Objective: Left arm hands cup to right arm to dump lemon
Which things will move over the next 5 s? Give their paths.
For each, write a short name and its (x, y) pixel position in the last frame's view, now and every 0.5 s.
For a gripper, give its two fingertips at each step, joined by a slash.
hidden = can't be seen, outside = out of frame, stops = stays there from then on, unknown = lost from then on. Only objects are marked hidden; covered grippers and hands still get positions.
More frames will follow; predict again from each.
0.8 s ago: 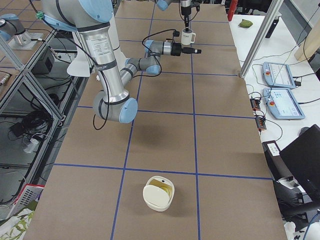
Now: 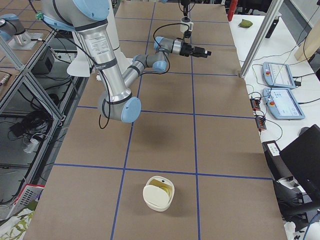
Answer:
white mug: (186, 26) (183, 23) (180, 21) (180, 23) (179, 24) stops
robot's left gripper: (185, 21)/(185, 21) (182, 16)/(182, 16) (179, 16)/(179, 16) (179, 19)/(179, 19) (179, 21)/(179, 21) (180, 19)/(179, 22) (183, 11)/(181, 15) outside/(182, 1) outside outside outside
robot's right gripper: (207, 57)/(211, 54) (218, 60)/(223, 60) (228, 68)/(235, 71) (230, 73)/(238, 81) (224, 82)/(231, 92) (221, 89)/(227, 101) (217, 105)/(223, 120) (208, 124)/(213, 140) (184, 145)/(186, 163) (174, 160)/(177, 178) (172, 163)/(175, 181)

